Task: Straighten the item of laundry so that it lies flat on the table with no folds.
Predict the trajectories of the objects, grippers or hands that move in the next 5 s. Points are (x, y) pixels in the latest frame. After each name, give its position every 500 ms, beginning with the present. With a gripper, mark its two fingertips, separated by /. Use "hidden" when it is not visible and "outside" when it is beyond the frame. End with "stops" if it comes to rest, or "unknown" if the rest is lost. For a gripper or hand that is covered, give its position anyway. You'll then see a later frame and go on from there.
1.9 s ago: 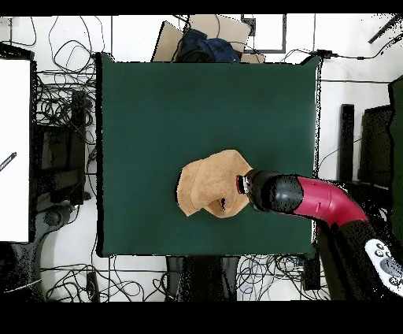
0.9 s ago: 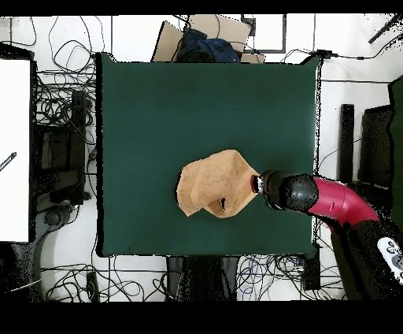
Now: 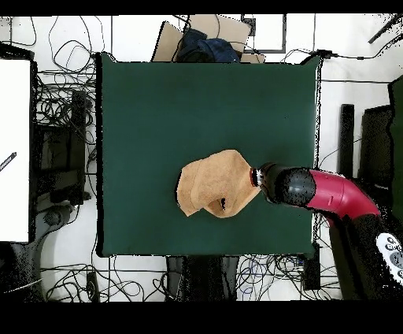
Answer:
gripper: (257, 172)/(269, 170) (249, 172)/(261, 169) (240, 176)/(251, 173) (240, 174)/(252, 171) (250, 164)/(262, 162) (254, 162)/(267, 159) (254, 180)/(266, 177) (250, 195)/(262, 192) (241, 203)/(252, 200) (240, 204)/(251, 201) (252, 199)/(263, 196)

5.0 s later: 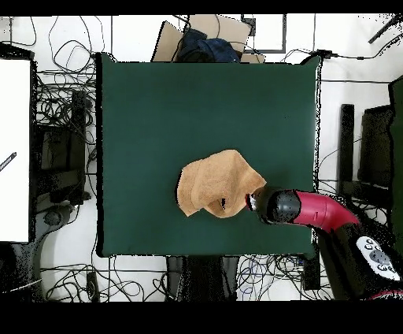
tan towel: (218, 183) (218, 183) (218, 183) (218, 183) (218, 183) (220, 183) (220, 183) (222, 183) (225, 184) stops
gripper: (250, 200)/(261, 197) (257, 196)/(268, 194) (254, 195)/(265, 193) (248, 198)/(259, 196) (247, 199)/(258, 197) (249, 199)/(256, 197) (253, 198)/(253, 198) (255, 199)/(255, 199) (266, 197)/(266, 197) (267, 197)/(267, 197) (273, 199)/(273, 199)

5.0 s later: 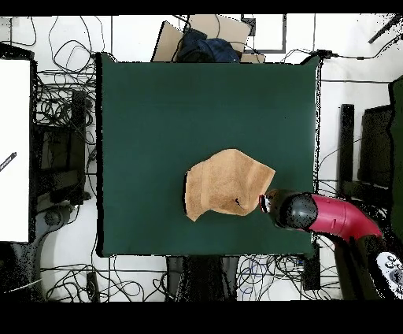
gripper: (273, 199)/(273, 199) (286, 198)/(286, 198) (290, 195)/(290, 195) (289, 196)/(289, 196) (285, 190)/(285, 190) (275, 190)/(280, 189) (264, 193)/(276, 191) (260, 195)/(272, 193) (253, 198)/(264, 196) (249, 197)/(260, 195) (255, 191)/(266, 189)

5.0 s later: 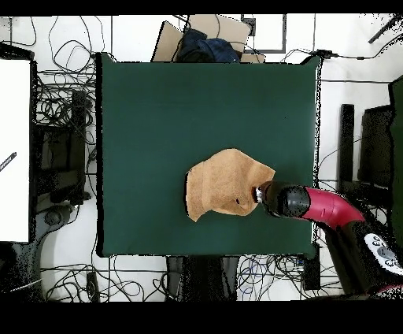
gripper: (255, 192)/(266, 190) (264, 186)/(276, 184) (267, 182)/(279, 180) (267, 178)/(279, 176) (260, 180)/(272, 178) (254, 183)/(265, 181) (253, 183)/(264, 181) (253, 183)/(264, 181) (254, 183)/(263, 181) (258, 183)/(258, 183) (258, 188)/(258, 188)

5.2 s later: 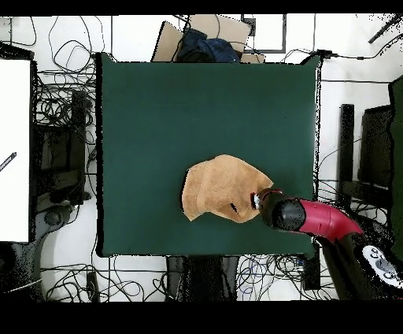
tan towel: (225, 188) (224, 192) (223, 185) (229, 181) (234, 176) (237, 172) (238, 172) (239, 170) stops
gripper: (260, 193)/(260, 193) (261, 202)/(261, 202) (261, 186)/(261, 186) (269, 173)/(269, 173) (275, 161)/(275, 161) (278, 154)/(278, 154) (278, 154)/(278, 154) (274, 152)/(278, 150) (269, 151)/(280, 145) (269, 157)/(279, 151) (259, 171)/(270, 165)

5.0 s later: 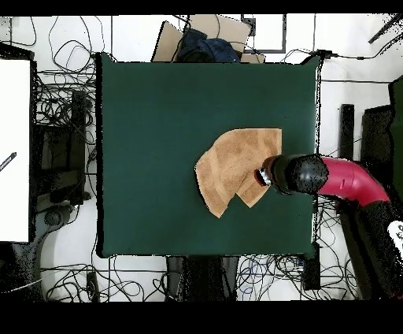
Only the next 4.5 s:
gripper: (261, 170)/(271, 164) (248, 183)/(258, 176) (240, 194)/(251, 186) (232, 209)/(242, 202) (221, 218)/(232, 212) (218, 226)/(229, 220) (206, 220)/(217, 214) (195, 207)/(207, 204) (196, 202)/(209, 199) (198, 193)/(210, 190)

